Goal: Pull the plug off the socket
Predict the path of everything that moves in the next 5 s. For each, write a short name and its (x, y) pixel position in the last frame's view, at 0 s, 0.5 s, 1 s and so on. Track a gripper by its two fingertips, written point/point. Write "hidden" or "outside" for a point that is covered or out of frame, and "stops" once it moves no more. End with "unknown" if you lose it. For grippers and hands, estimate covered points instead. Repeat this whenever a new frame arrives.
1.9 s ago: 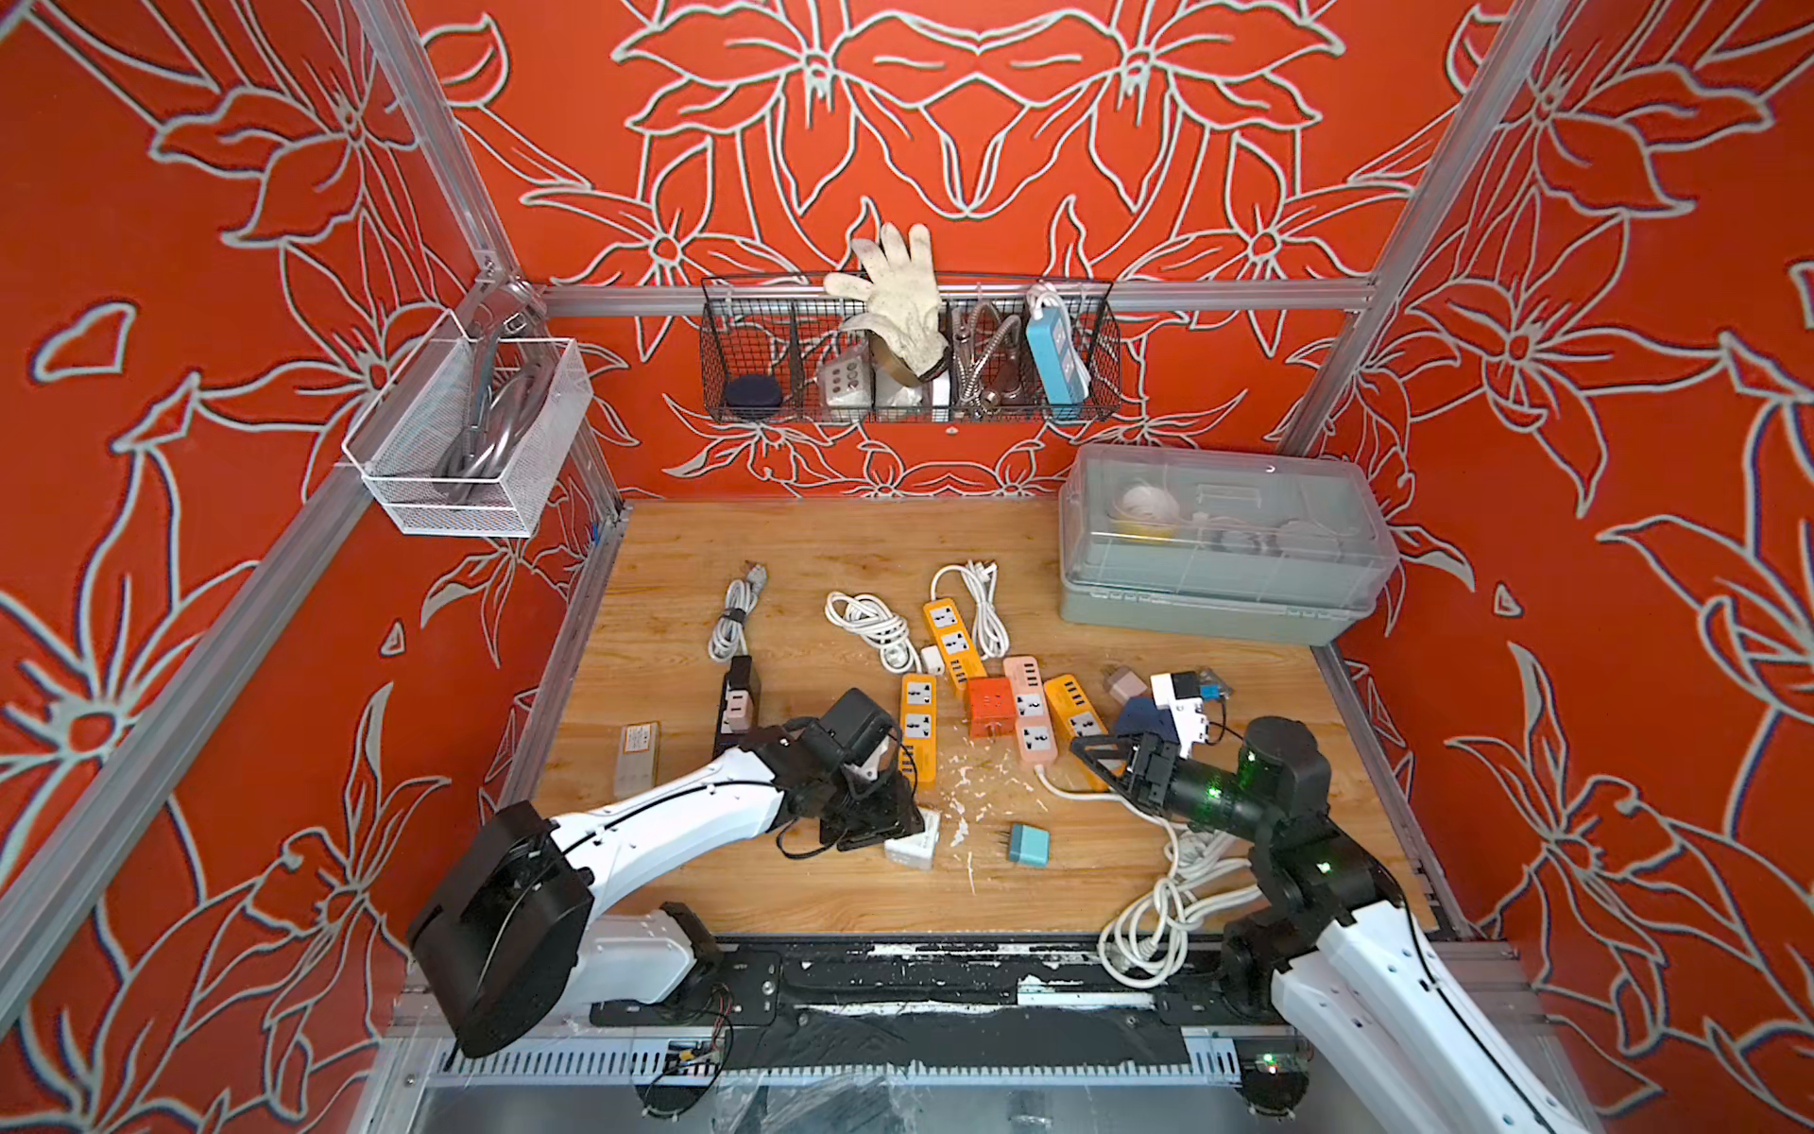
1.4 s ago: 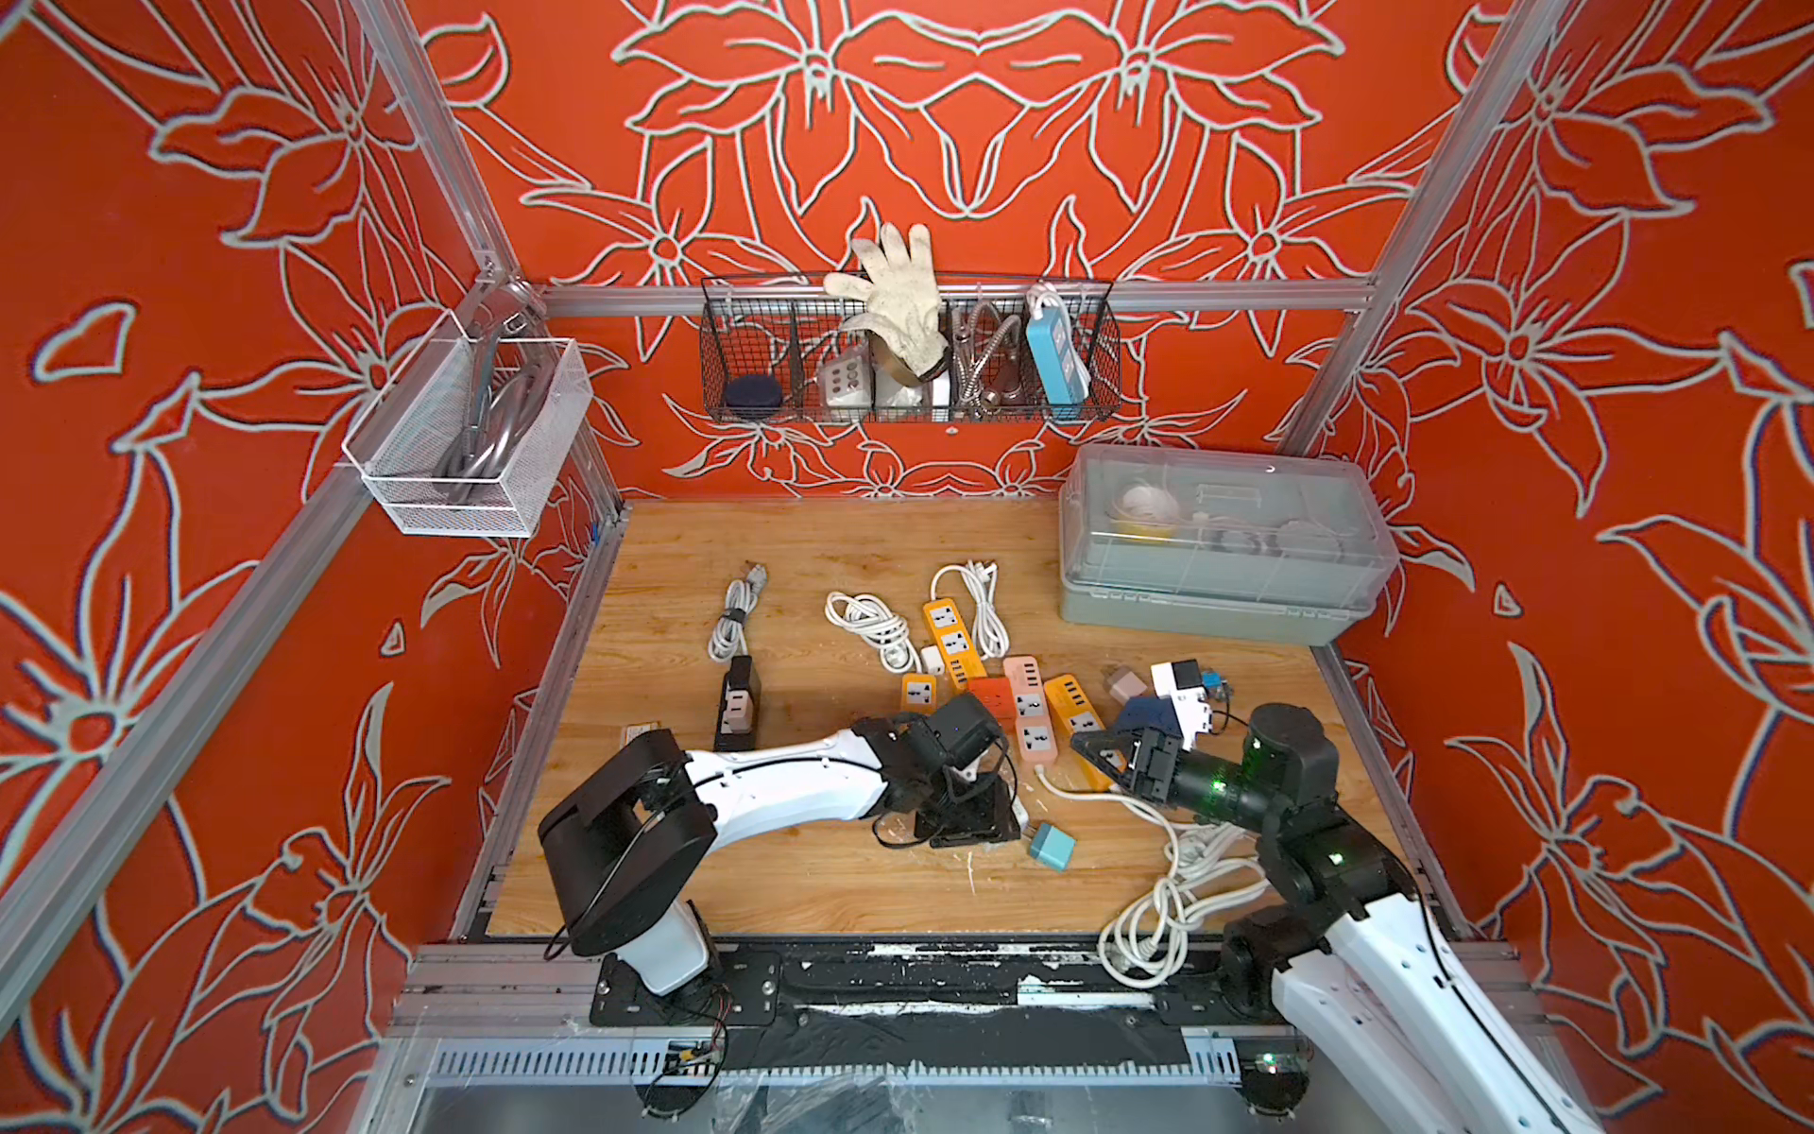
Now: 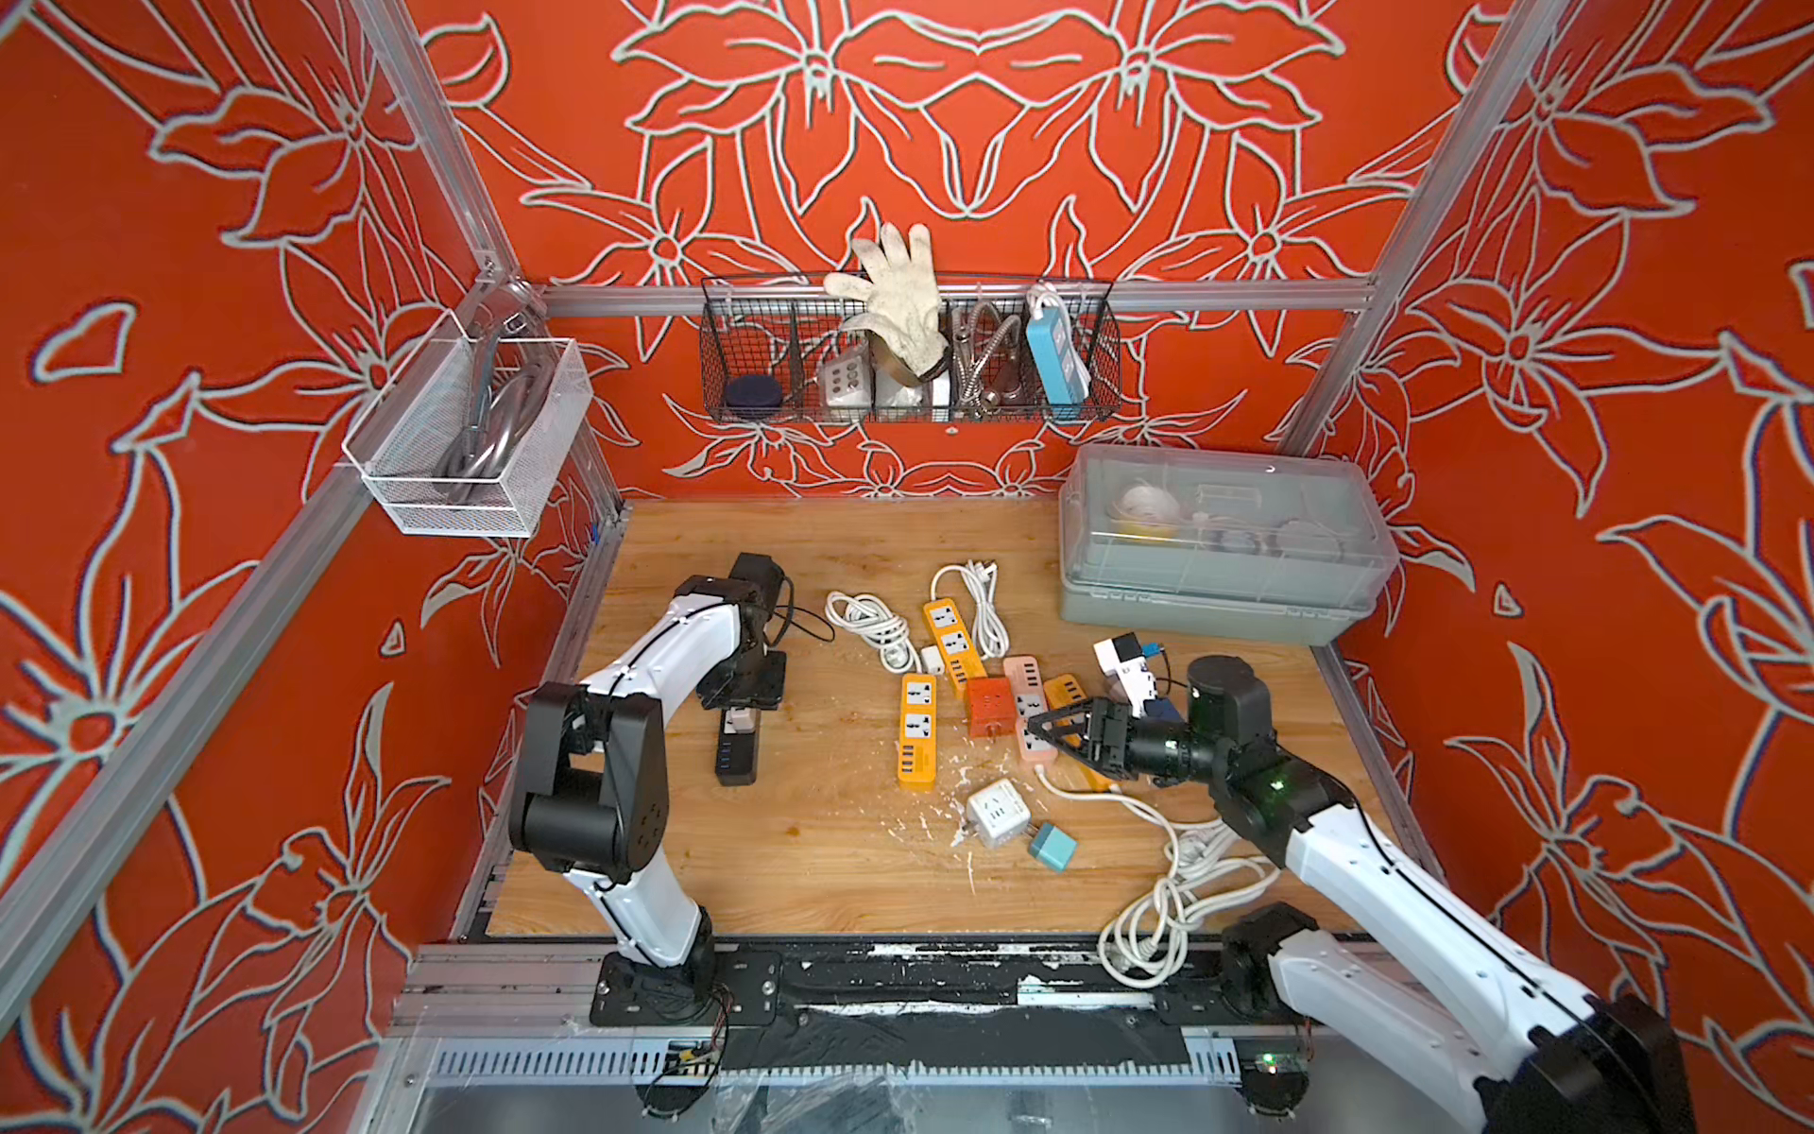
black power strip: (740, 723) (781, 731) (845, 754) (848, 754) (848, 754) (848, 754) (848, 754) (848, 754) (850, 754) stops
pink plug: (740, 717) (782, 727) (848, 748) (849, 745) (853, 743) (853, 743) (853, 743) hidden hidden hidden hidden
robot's left gripper: (734, 703)/(767, 704) (777, 725)/(798, 719) (848, 762)/(880, 753) (831, 734)/(877, 720) (758, 769)/(824, 750) (756, 784)/(826, 761) (720, 813)/(783, 767) (716, 829)/(775, 774) (701, 842)/(761, 785) (790, 822)/(829, 782) (782, 815)/(824, 773)
robot's right gripper: (1030, 724)/(1048, 737) (1027, 720)/(1046, 732) (1032, 723)/(1051, 732) (1036, 720)/(1051, 727) (985, 753)/(1008, 757) (910, 750)/(948, 746) (875, 718)/(922, 707) (830, 753)/(881, 733) (850, 746)/(877, 734) (876, 758)/(897, 748) (845, 731)/(876, 717)

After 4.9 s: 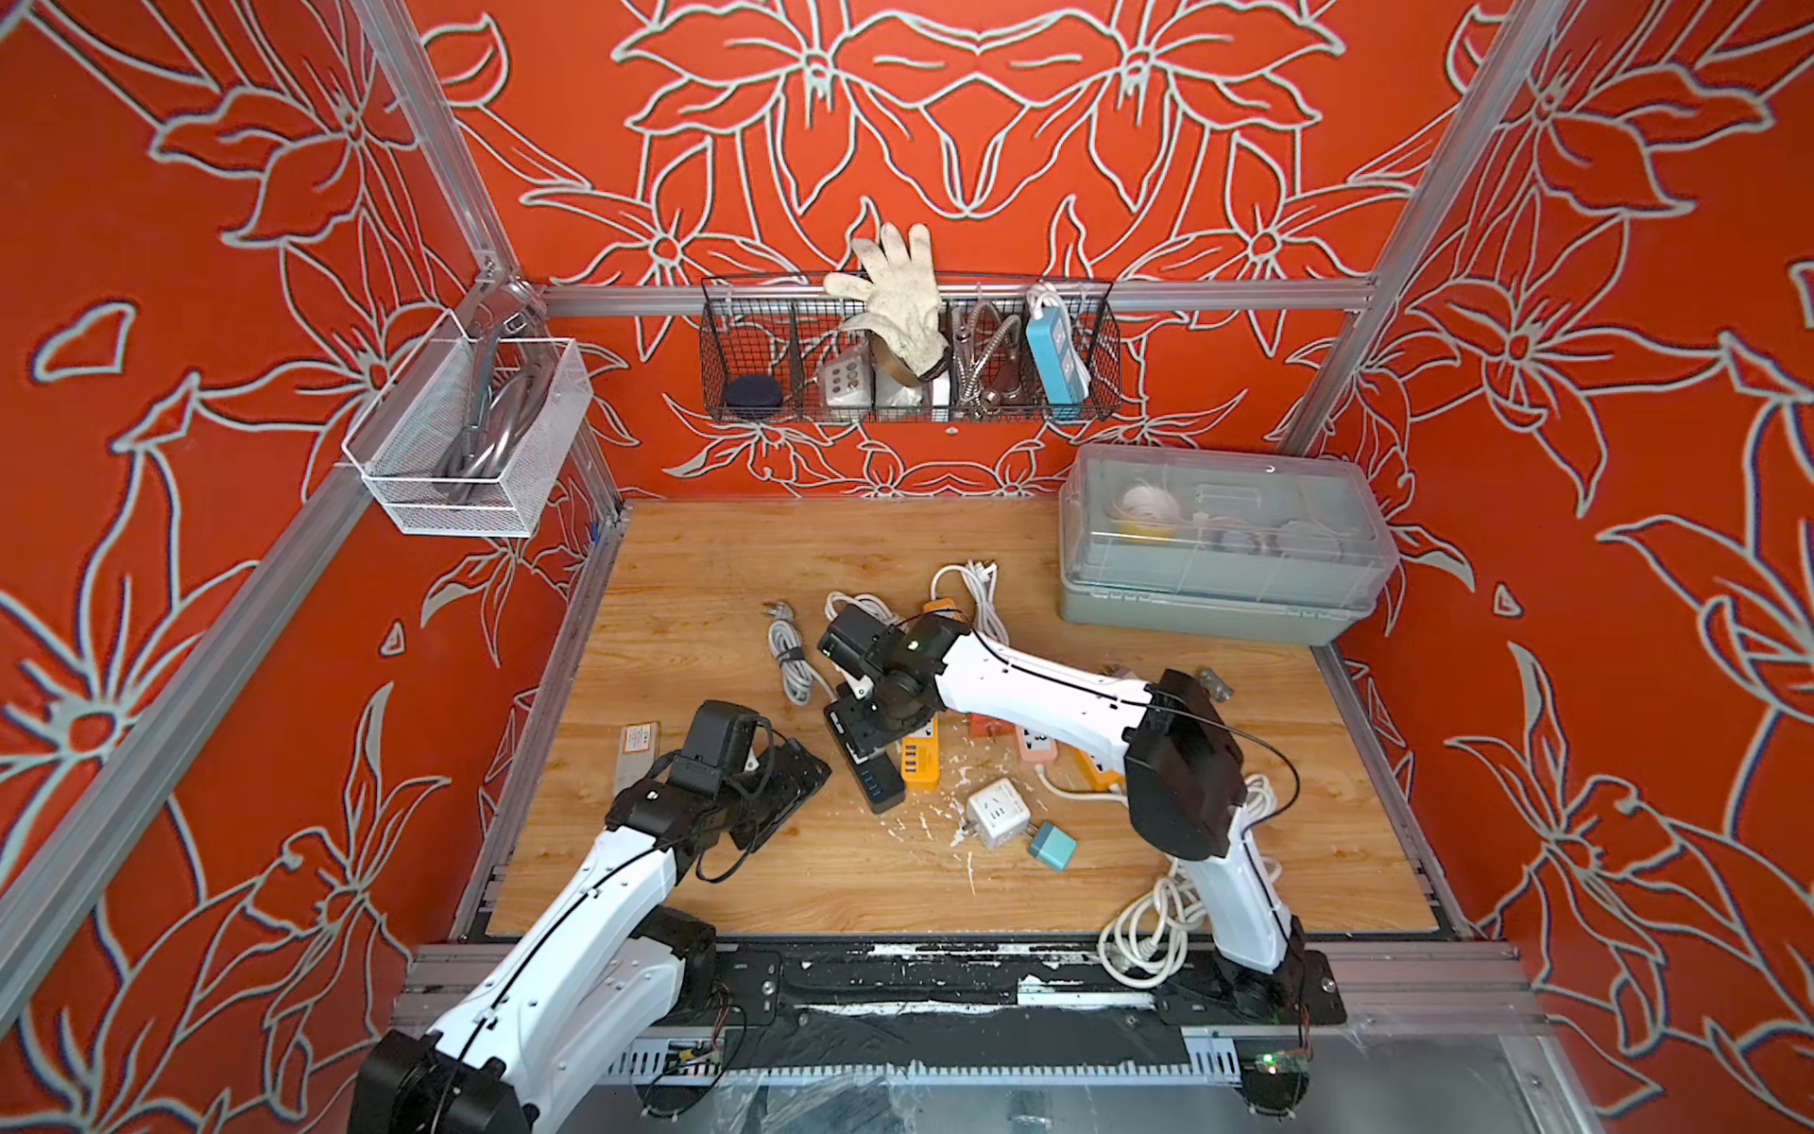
robot's left gripper: (787, 811)/(828, 770) (785, 812)/(825, 772) (843, 796)/(864, 767) (861, 777)/(872, 761) (859, 775)/(868, 761) (860, 772)/(867, 760) (863, 771)/(870, 759) (863, 766)/(871, 753) (827, 731)/(854, 710) (819, 753)/(867, 749) (749, 757)/(816, 748)
robot's right gripper: (852, 741)/(884, 725) (863, 736)/(881, 727) (874, 752)/(892, 744) (873, 751)/(891, 743) (874, 742)/(892, 735) (878, 738)/(896, 731) (877, 738)/(896, 730) (905, 733)/(925, 726) (968, 709)/(985, 707) (970, 709)/(980, 714) (957, 709)/(966, 716)

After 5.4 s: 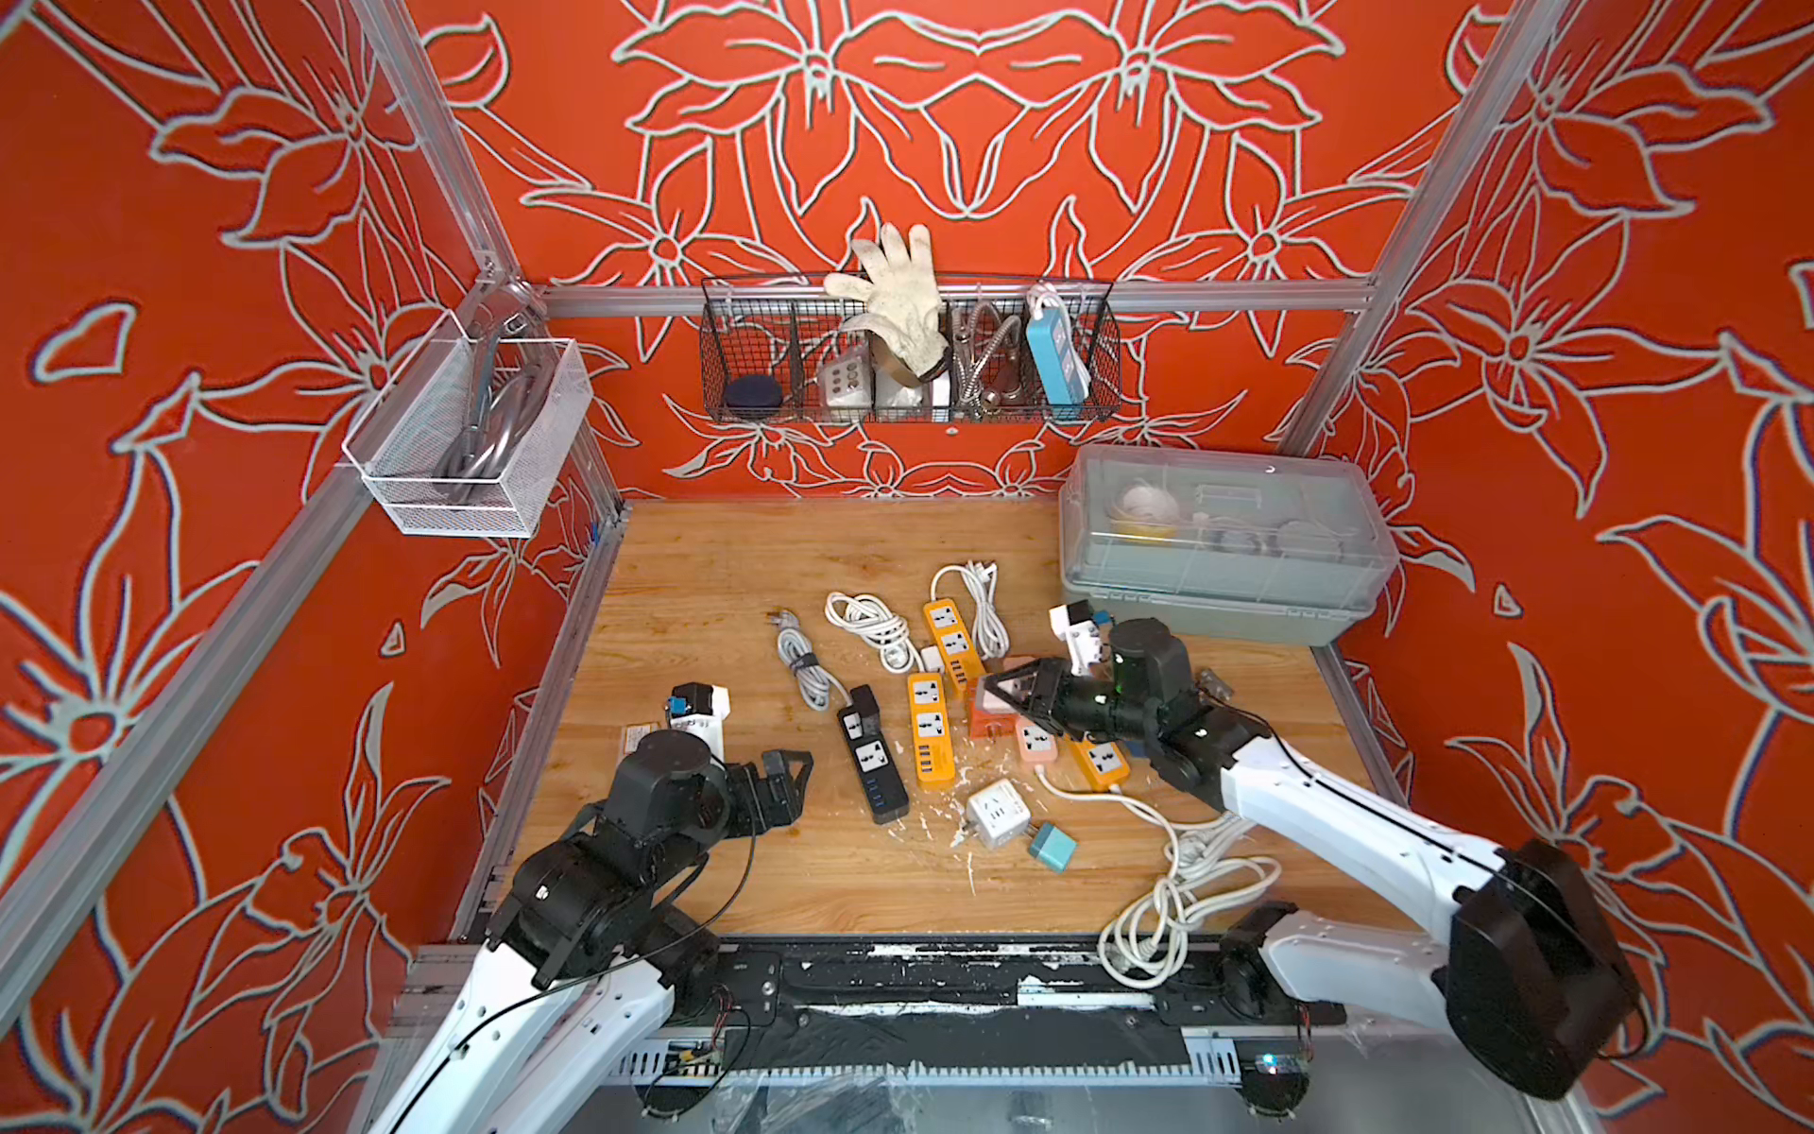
pink plug: (998, 697) (1085, 663) (1085, 655) (1081, 665) (1080, 669) hidden hidden hidden (1080, 669) hidden hidden
robot's left gripper: (744, 770)/(809, 758) (747, 771)/(813, 759) (747, 771)/(812, 759) (747, 771)/(812, 759) (752, 773)/(816, 762) (772, 789)/(832, 772) (759, 795)/(820, 772) (741, 801)/(804, 772) (741, 801)/(803, 772) (795, 796)/(833, 769) (844, 774)/(859, 754)
robot's right gripper: (989, 682)/(998, 690) (1077, 650)/(1087, 661) (1082, 637)/(1094, 650) (1090, 623)/(1108, 643) (1100, 608)/(1120, 627) (1009, 636)/(1020, 654) (886, 670)/(923, 671) (852, 711)/(896, 694) (857, 713)/(883, 700) stops

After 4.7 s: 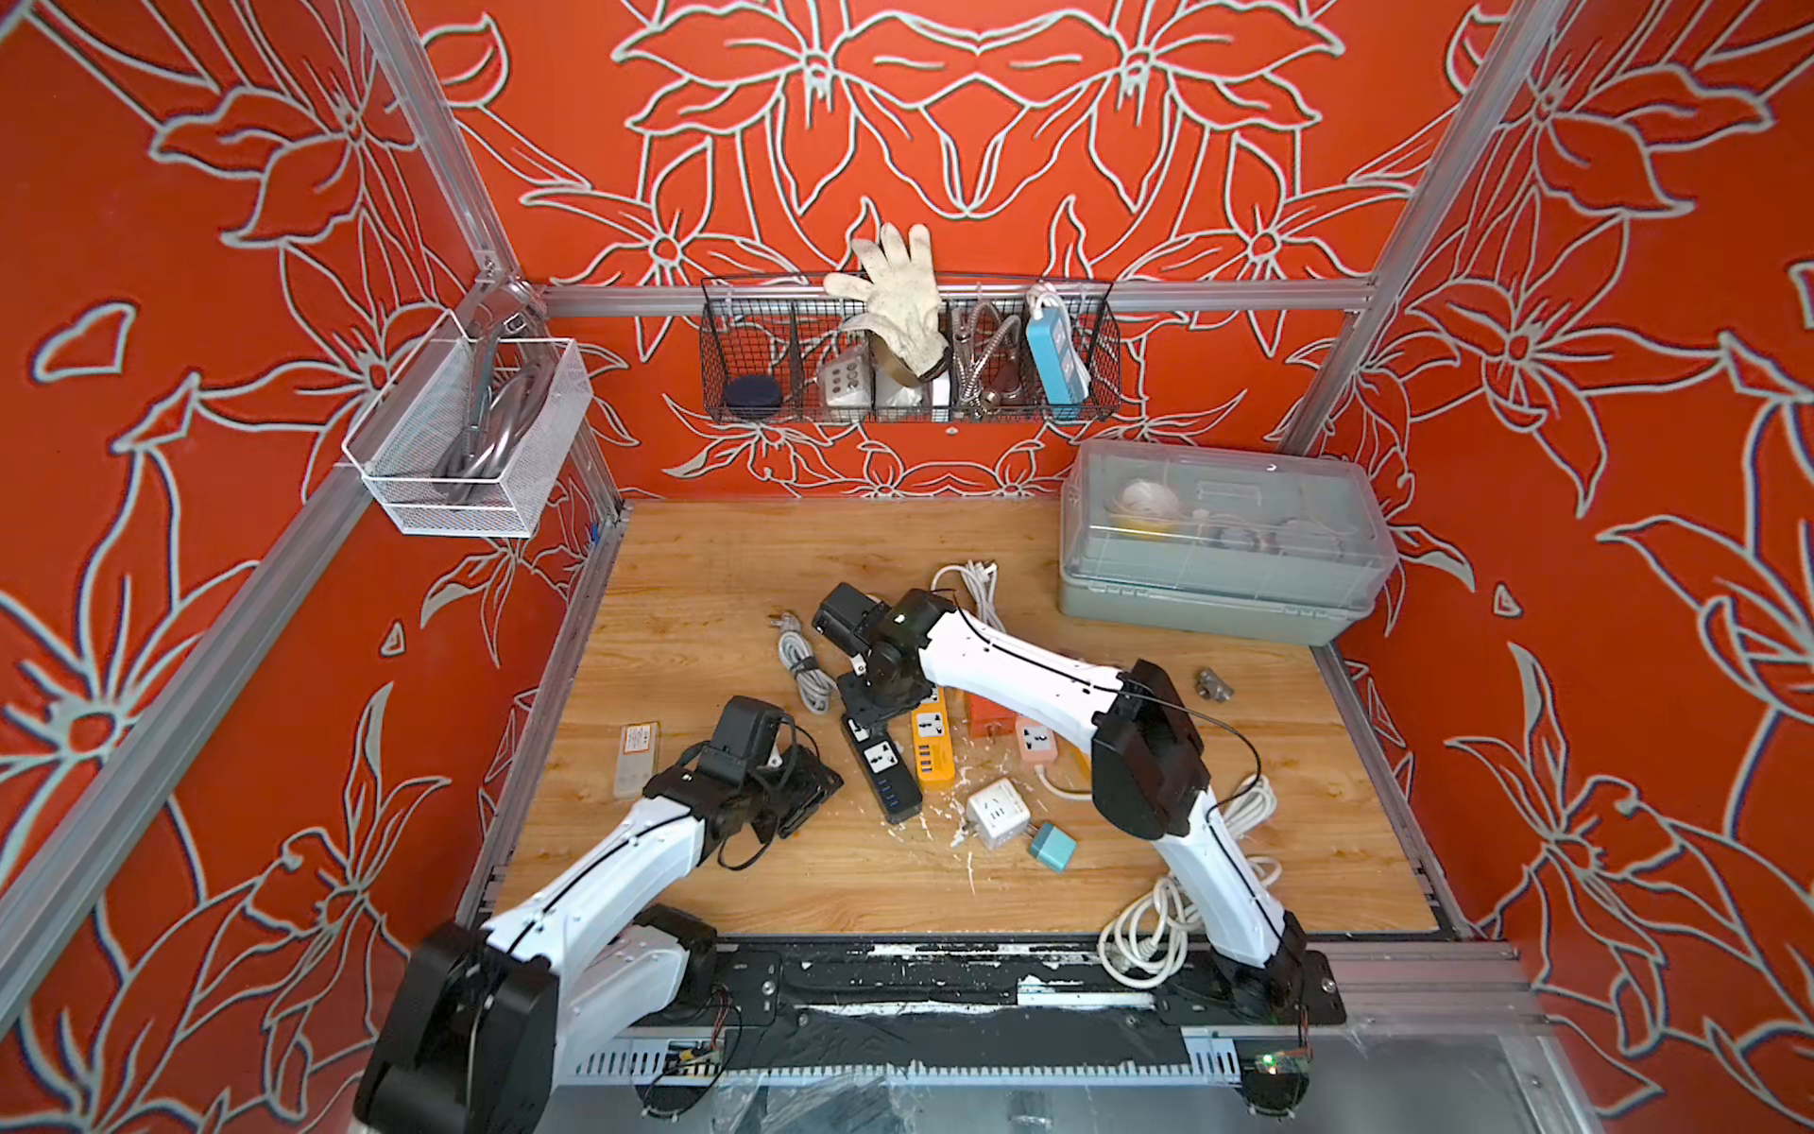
black plug: hidden hidden hidden hidden hidden hidden (953, 689) (924, 710) (872, 744) (810, 763) (808, 765)
robot's left gripper: (820, 802)/(842, 780) (846, 768)/(861, 747) (853, 758)/(862, 743) (859, 755)/(867, 741) (863, 751)/(870, 737) (853, 754)/(868, 731) (828, 719)/(857, 702) (750, 740)/(808, 724) (728, 763)/(793, 738) stops
robot's right gripper: (865, 714)/(884, 706) (863, 716)/(883, 710) (860, 714)/(880, 707) (868, 714)/(888, 707) (876, 703)/(896, 698) (882, 680)/(903, 674) (962, 700)/(981, 702) (931, 708)/(941, 714) (869, 748)/(880, 755) (805, 763)/(822, 766) (815, 756)/(854, 751)

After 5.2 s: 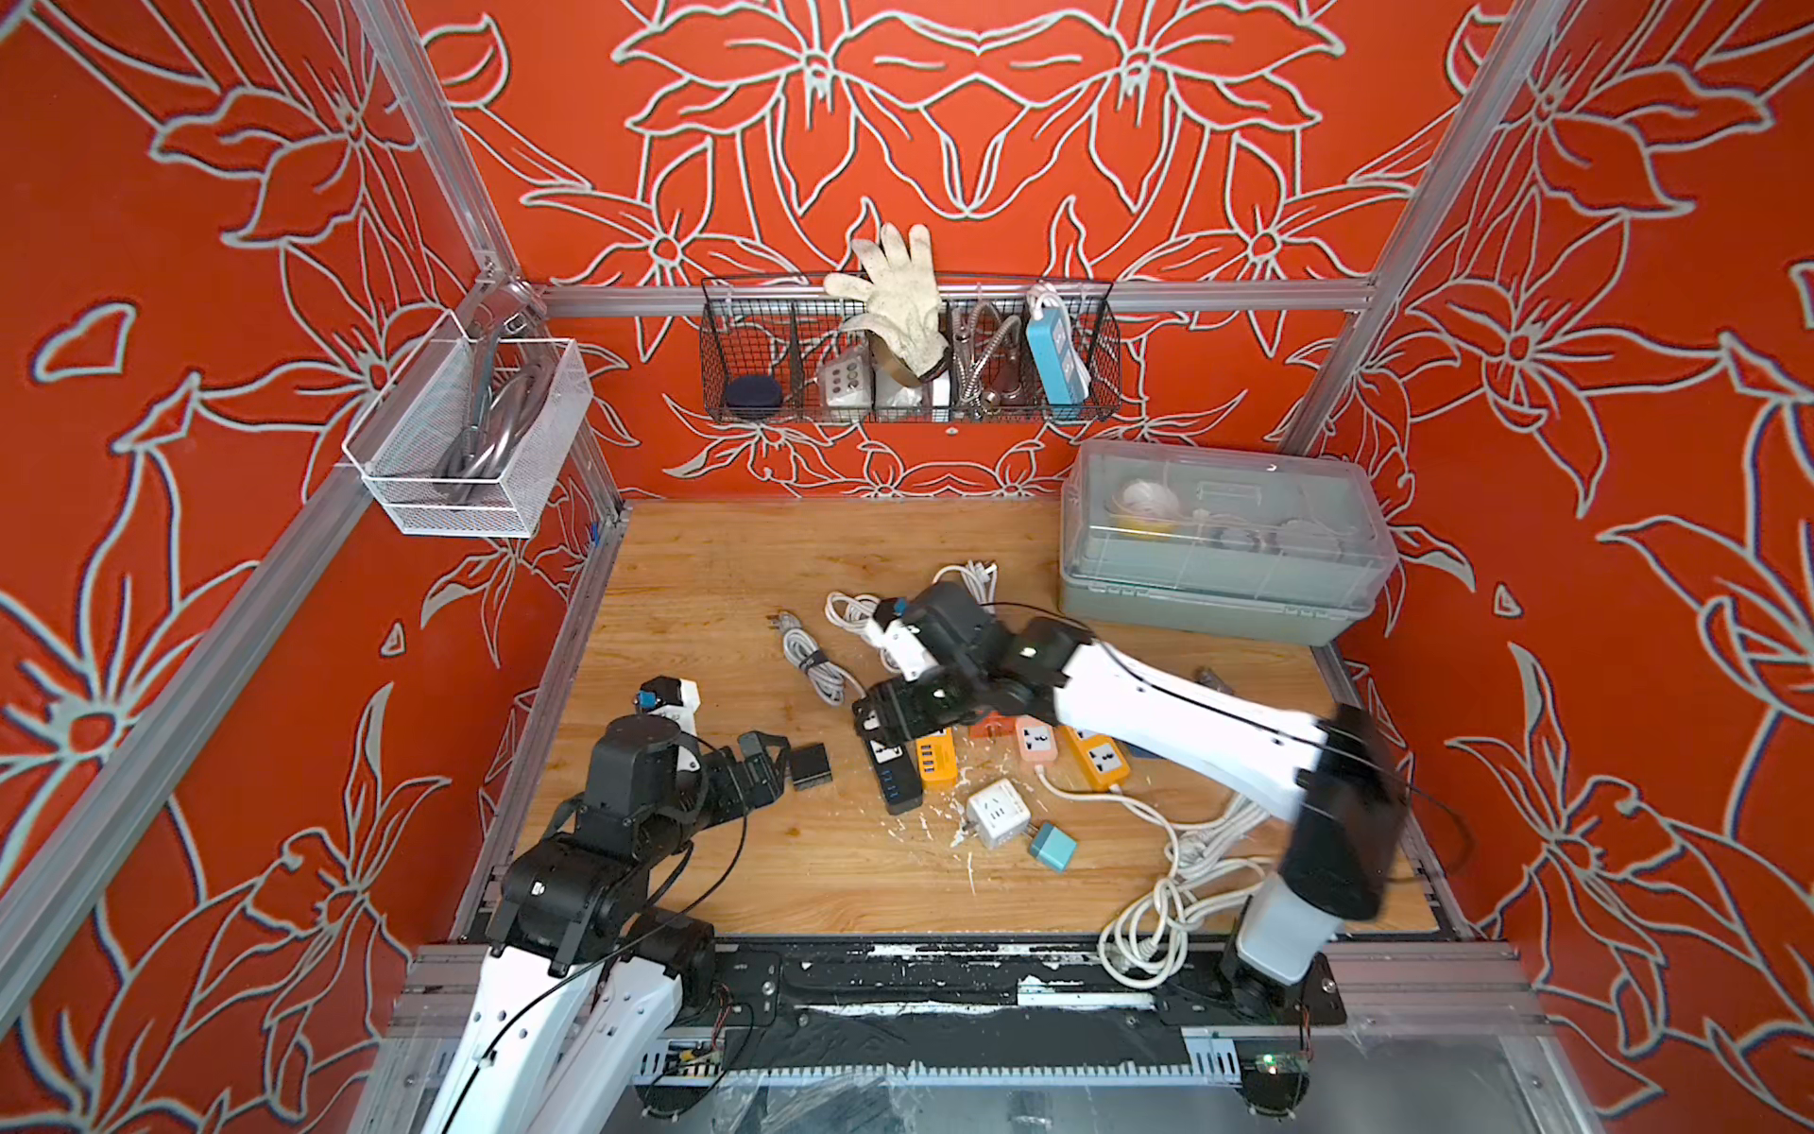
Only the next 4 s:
robot's left gripper: (722, 769)/(788, 744) (747, 763)/(804, 740) (772, 757)/(823, 731) (771, 757)/(823, 733) (766, 757)/(820, 736) (758, 731)/(820, 712) (713, 685)/(780, 682) stops
robot's right gripper: (858, 728)/(896, 714) (1122, 717)/(1201, 685) (1180, 722)/(1270, 712) (1164, 683)/(1244, 693) (1209, 666)/(1285, 685) (1152, 667)/(1223, 667) (1156, 661)/(1227, 661) (1156, 661)/(1227, 661) (1175, 670)/(1249, 677)

